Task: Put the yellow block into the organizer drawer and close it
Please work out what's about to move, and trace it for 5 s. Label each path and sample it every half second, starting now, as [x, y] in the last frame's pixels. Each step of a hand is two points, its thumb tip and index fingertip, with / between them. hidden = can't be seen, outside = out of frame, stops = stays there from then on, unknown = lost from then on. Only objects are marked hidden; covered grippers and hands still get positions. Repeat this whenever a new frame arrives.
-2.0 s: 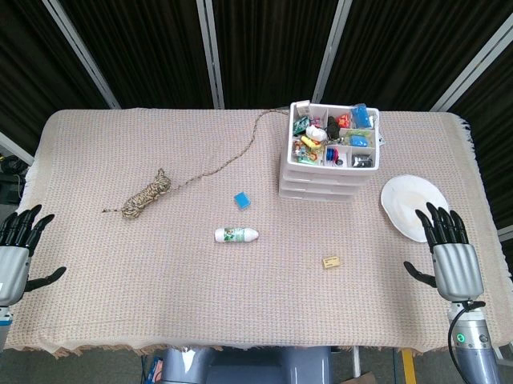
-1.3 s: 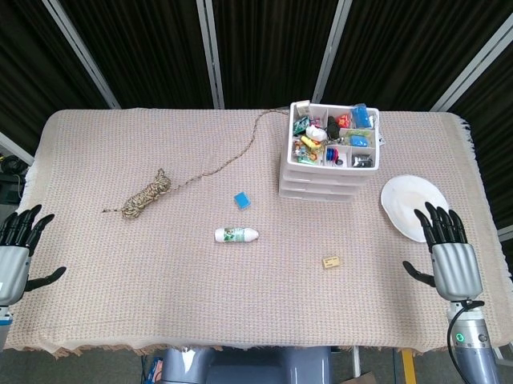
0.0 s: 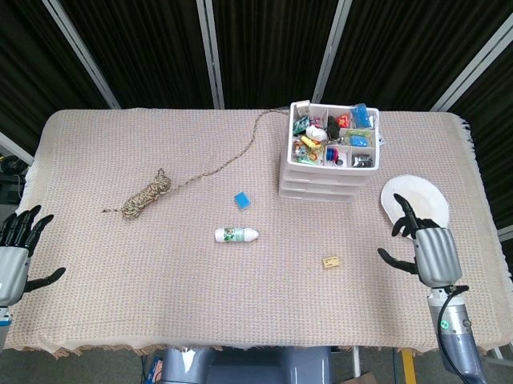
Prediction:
right robot hand: [379, 250]/[395, 194] [347, 235]/[363, 190] [327, 231]/[337, 198] [315, 223]/[326, 196] [311, 212]/[323, 188] [312, 201]/[325, 181] [308, 194]/[319, 179] [306, 190]/[314, 177] [303, 189]/[311, 177] [300, 190]/[308, 179] [299, 199]/[306, 187]

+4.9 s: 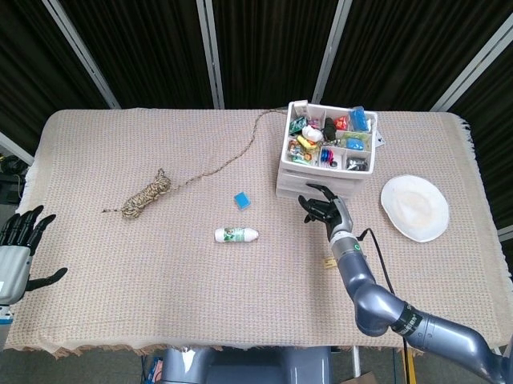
clear plastic drawer: [323, 163] [322, 169] [324, 169] [324, 169] [324, 169] [324, 169] [324, 169] [324, 175] [323, 183] [322, 189] [322, 189]
right robot hand: [300, 197]/[307, 185] [296, 209]/[305, 193] [293, 224]/[305, 200] [301, 229]/[313, 193] [318, 229]/[327, 190] [325, 221]/[334, 183] [326, 217]/[332, 188] [330, 219]/[332, 196] [331, 228]/[331, 205] [333, 233]/[334, 206] [336, 239]/[344, 197]

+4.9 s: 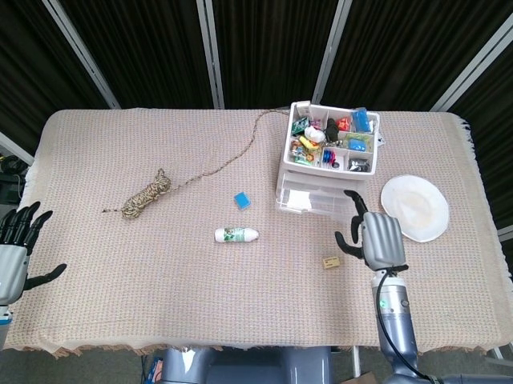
yellow block: [331, 262] [331, 262] [331, 262] [331, 262] [331, 262] [331, 262] [331, 261] [329, 261] [337, 261] [353, 237] [359, 205]
right robot hand: [337, 233]/[345, 192] [328, 279]/[334, 232] [320, 280]/[322, 243] [326, 276]/[326, 248] [329, 272]/[331, 249] [331, 268]/[333, 251] [332, 267]/[333, 253] [329, 268]/[330, 255] [337, 268]/[340, 255] [352, 244]/[356, 230] [357, 212]/[363, 198]

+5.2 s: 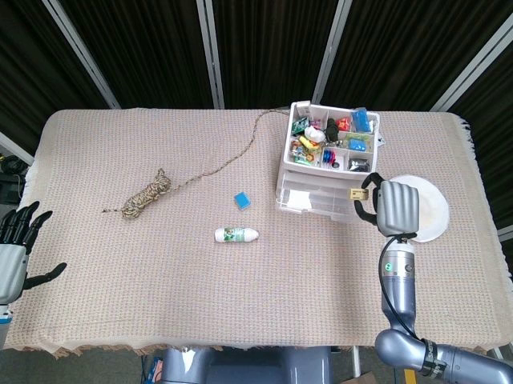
yellow block: [359, 194] [348, 200] [349, 206] [349, 206] [349, 206] [349, 206] [349, 204] [351, 195] [352, 187] hidden hidden
clear plastic drawer: [322, 189] [322, 190] [322, 190] [322, 190] [322, 190] [322, 190] [323, 188] [325, 179] [325, 169] [325, 160] [325, 159]
right robot hand: [357, 202]/[363, 187] [354, 202]/[361, 178] [347, 206]/[354, 178] [331, 232]/[323, 204] [331, 247]/[304, 226] [326, 250]/[300, 230] [325, 248]/[300, 227] [328, 235]/[306, 214] [329, 224]/[309, 202] [330, 213]/[310, 191] [331, 219]/[309, 196]

